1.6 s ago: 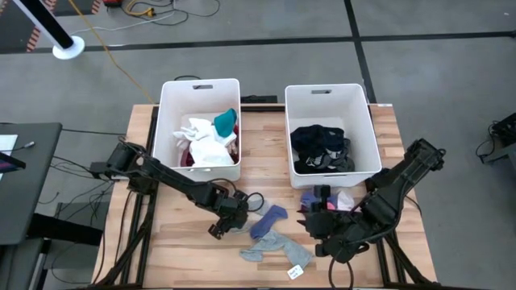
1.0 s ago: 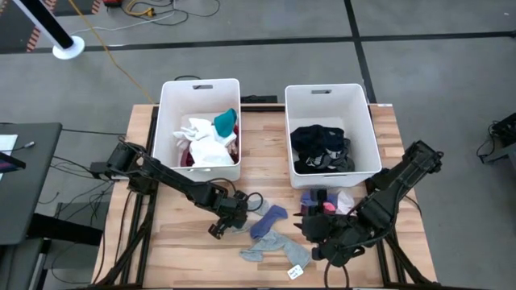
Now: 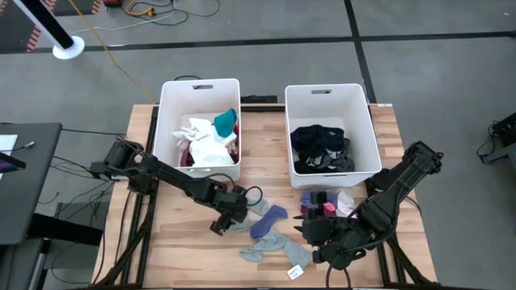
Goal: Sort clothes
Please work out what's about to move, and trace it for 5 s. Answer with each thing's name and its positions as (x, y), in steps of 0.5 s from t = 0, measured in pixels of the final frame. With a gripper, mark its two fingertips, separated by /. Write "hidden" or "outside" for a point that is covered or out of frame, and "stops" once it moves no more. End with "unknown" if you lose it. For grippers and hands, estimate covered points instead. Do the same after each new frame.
gray sock: (250, 216) (253, 216) (255, 216) (253, 213) (244, 220) (246, 221) (248, 224) (248, 225) (249, 220) (258, 200) (281, 167)
robot's left gripper: (242, 212)/(235, 224) (239, 220)/(234, 226) (240, 222)/(240, 223) (243, 212)/(243, 212) (243, 218)/(243, 218) (243, 217)/(243, 218) (244, 222)/(244, 222) (245, 221)/(245, 221) (245, 217)/(245, 218) (239, 205)/(234, 212) (232, 212)/(226, 220)
robot's right gripper: (295, 226)/(294, 217) (294, 227)/(294, 217) (293, 227)/(293, 218) (290, 232)/(289, 223) (274, 233)/(274, 218) (255, 229)/(257, 214) (248, 222)/(250, 208) (248, 216)/(249, 210) (250, 212)/(250, 211) (260, 198)/(260, 198) (287, 164)/(287, 164)

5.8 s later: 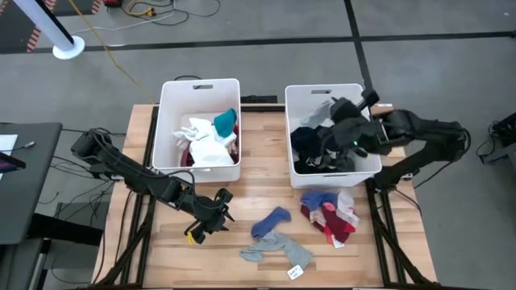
gray sock: (318, 114) (318, 119) (315, 117) (312, 120) stops
robot's right gripper: (331, 99)/(331, 99) (333, 99)/(333, 99) (327, 106)/(327, 106) (321, 115)/(321, 115) (322, 122)/(322, 122) (323, 130)/(324, 129) (318, 131)/(323, 125) (316, 119)/(321, 113) (316, 132)/(320, 124) (310, 168)/(311, 158) (308, 202)/(306, 190)

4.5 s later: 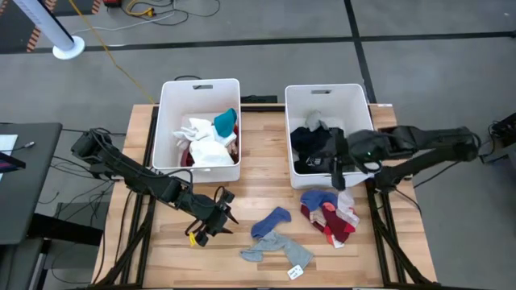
blue sock: (270, 222) (270, 222) (270, 222) (270, 222) (270, 222) (270, 222) (270, 222) (269, 222) (267, 224) (265, 226) (261, 228)
robot's left gripper: (238, 224)/(233, 233) (239, 225)/(234, 233) (239, 225)/(234, 233) (239, 225)/(233, 233) (239, 225)/(234, 233) (244, 230)/(238, 237) (248, 232)/(243, 239) (251, 233)/(246, 241) (254, 234)/(249, 242) (255, 231)/(251, 239) (258, 223)/(255, 231)
robot's right gripper: (310, 168)/(311, 158) (308, 202)/(306, 190) (295, 227)/(293, 217) (282, 232)/(281, 222) (276, 226)/(275, 216) (274, 227)/(274, 217) (277, 227)/(277, 217) (277, 227)/(277, 217) (276, 225)/(276, 219) (273, 225)/(273, 224) (271, 223)/(271, 223)

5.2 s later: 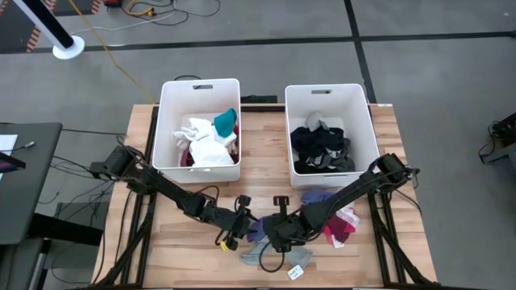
blue sock: (260, 229) (259, 225) (261, 224) (262, 223) (265, 221) (267, 219) (266, 214) (266, 206) (277, 180) (294, 134) (313, 107)
robot's left gripper: (260, 223)/(258, 231) (264, 217)/(262, 226) (264, 218)/(262, 227) (260, 218)/(259, 223) (260, 220)/(260, 220) (264, 218)/(263, 218) (263, 213)/(263, 213) (262, 208)/(262, 210) (254, 193)/(252, 204) (236, 198)/(232, 208) (235, 209)/(229, 219)
robot's right gripper: (270, 222)/(270, 222) (268, 219)/(268, 219) (264, 217)/(264, 217) (262, 216)/(262, 216) (268, 219)/(268, 217) (274, 230)/(273, 216) (267, 220)/(267, 206) (268, 207)/(268, 206) (280, 176)/(280, 176) (299, 129)/(299, 129) (320, 107)/(320, 106)

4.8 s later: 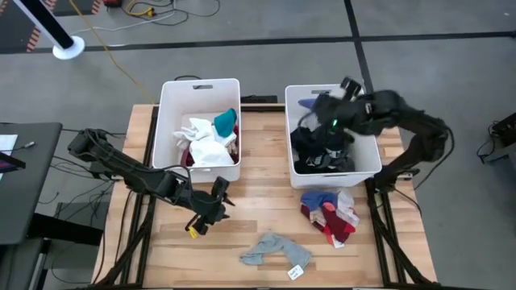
blue sock: (313, 105) (314, 111) (316, 117) (317, 122) (317, 126) stops
robot's left gripper: (235, 206)/(230, 216) (234, 212)/(228, 222) (234, 216)/(228, 226) (235, 217)/(229, 227) (237, 219)/(231, 229) (238, 219)/(231, 229) (238, 223)/(231, 233) (239, 229)/(232, 239) (247, 237)/(241, 246) stops
robot's right gripper: (320, 105)/(320, 105) (322, 109)/(323, 109) (318, 118)/(318, 118) (322, 123)/(323, 122) (320, 129)/(323, 127) (316, 126)/(322, 119) (312, 115)/(318, 106) (313, 142)/(316, 130) (313, 193)/(311, 179) (298, 233)/(294, 219) (285, 252)/(282, 239)

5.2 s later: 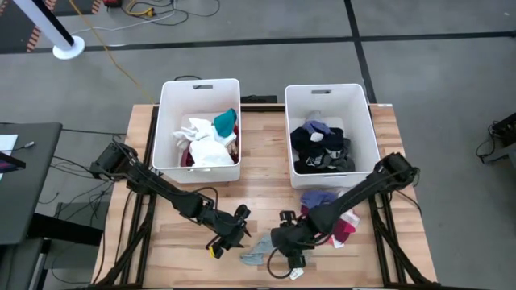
gray socks with white tag: (277, 250) (277, 250) (277, 250) (276, 251) (273, 251) (297, 175) (329, 126) (338, 122) (334, 130) (331, 133) (329, 134)
robot's right gripper: (283, 252)/(281, 239) (279, 254)/(278, 241) (282, 251)/(281, 239) (282, 249)/(281, 243) (278, 242)/(278, 242) (298, 169)/(298, 169) (335, 110)/(335, 110) (350, 96)/(350, 96) (337, 110)/(337, 110) (330, 121)/(330, 121) (328, 129)/(329, 128)

